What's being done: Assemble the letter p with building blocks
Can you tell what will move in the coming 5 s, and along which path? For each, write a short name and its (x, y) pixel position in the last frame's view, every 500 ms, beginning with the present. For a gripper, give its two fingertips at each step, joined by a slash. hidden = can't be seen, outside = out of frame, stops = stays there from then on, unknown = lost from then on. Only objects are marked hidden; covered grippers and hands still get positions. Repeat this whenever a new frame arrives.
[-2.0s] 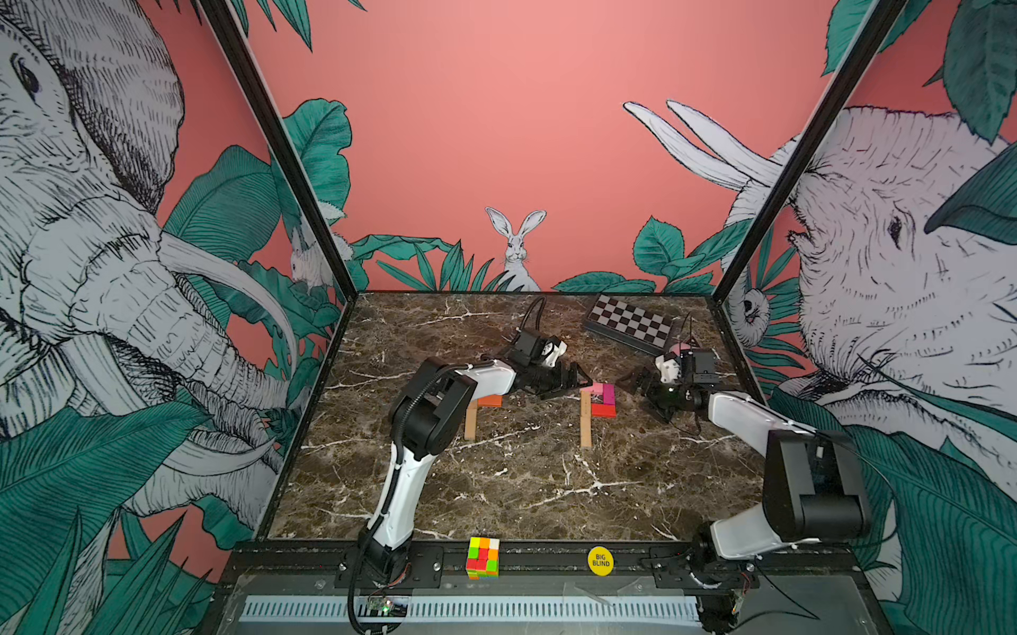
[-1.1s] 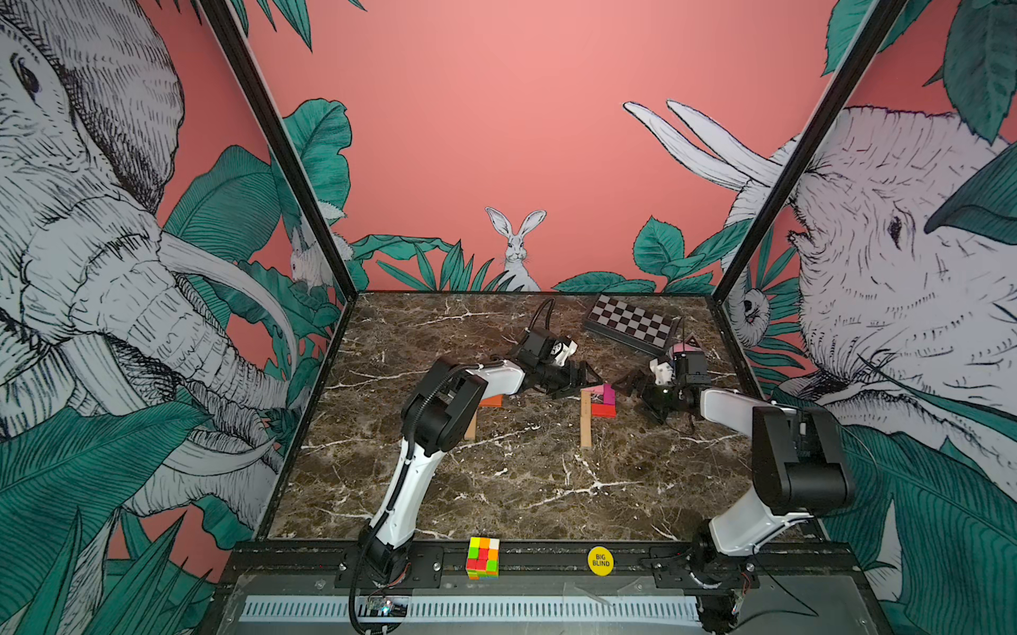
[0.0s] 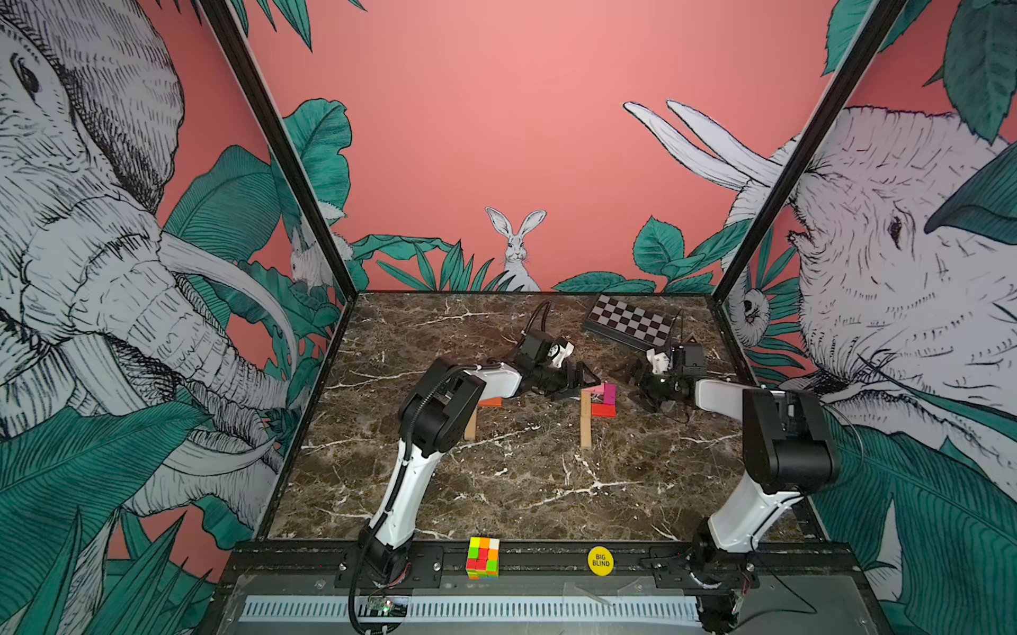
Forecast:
robot's left gripper: (579, 393)/(600, 383) (578, 393)/(599, 383) (578, 394)/(599, 383) (578, 393)/(599, 383) (566, 382)/(587, 372) (550, 396)/(573, 393) (548, 400)/(571, 398) (548, 400)/(571, 398) (547, 401)/(570, 399) (529, 356)/(559, 366) (513, 367)/(545, 375)
robot's right gripper: (610, 374)/(627, 395) (601, 368)/(617, 389) (599, 365)/(614, 386) (598, 364)/(614, 385) (616, 356)/(635, 374) (617, 430)/(621, 432) (609, 425)/(610, 426) (602, 415)/(604, 416) (606, 415)/(608, 416) (646, 370)/(660, 378) (619, 372)/(638, 382)

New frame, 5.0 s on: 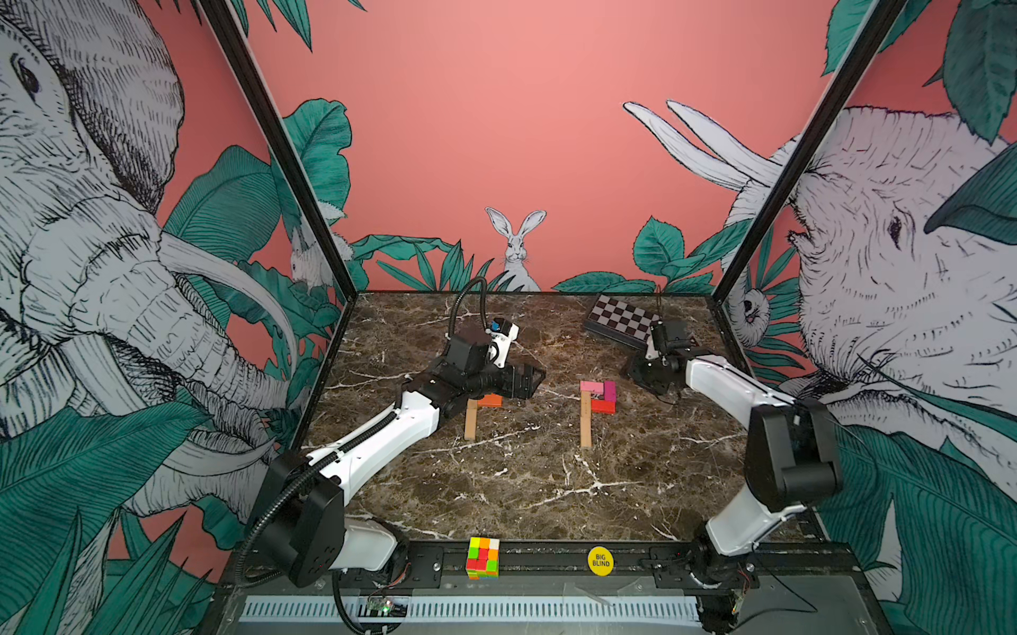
robot's left gripper: (513, 367)/(545, 375) (515, 368)/(547, 375) (518, 370)/(549, 377) (518, 375)/(548, 381) (518, 378)/(548, 383) (518, 379)/(548, 384) (519, 381)/(549, 385) (518, 389)/(547, 392) stops
robot's right gripper: (619, 372)/(638, 382) (608, 373)/(625, 381) (608, 375)/(623, 382) (607, 377)/(622, 383) (606, 378)/(622, 384) (606, 379)/(622, 385) (606, 379)/(622, 385) (617, 371)/(635, 378) (618, 422)/(625, 424) (610, 419)/(615, 421) (600, 395)/(602, 395)

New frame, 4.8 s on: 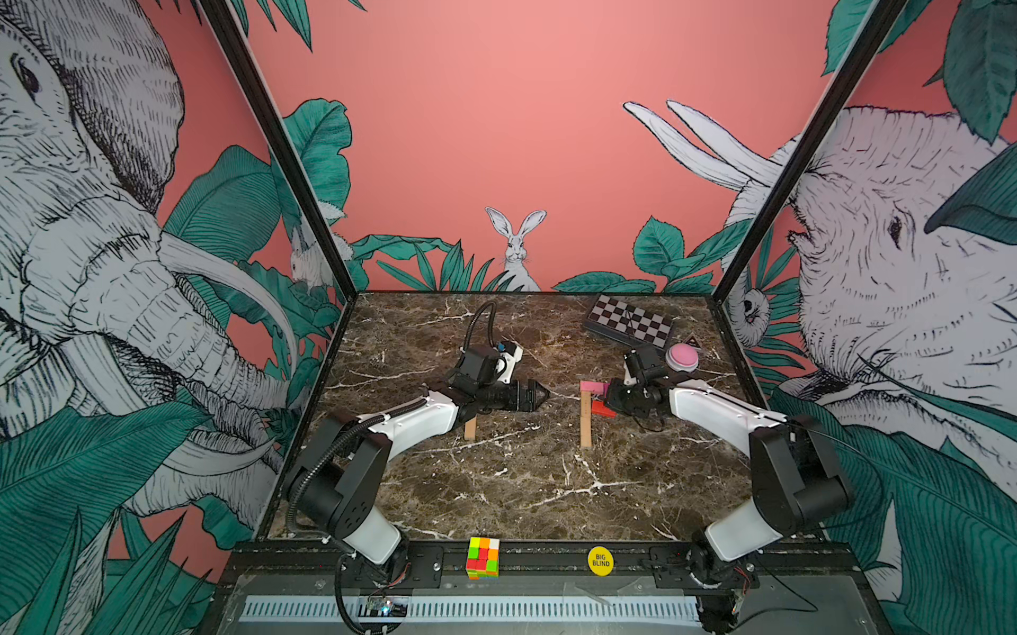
robot's left gripper: (521, 394)/(549, 395) (519, 396)/(548, 397) (519, 396)/(547, 398) (519, 396)/(547, 398) (519, 396)/(547, 398) (519, 396)/(547, 397) (519, 396)/(547, 398) (519, 397)/(547, 399) (526, 396)/(555, 397) (556, 403)/(583, 404) (527, 348)/(561, 359)
robot's right gripper: (608, 403)/(609, 403) (597, 397)/(598, 397) (595, 392)/(596, 393) (594, 393)/(596, 394) (594, 397)/(595, 398) (592, 398)/(594, 398) (593, 398)/(594, 399) (592, 399)/(594, 400) (604, 368)/(605, 369) (622, 389)/(632, 395) (646, 363)/(681, 378)

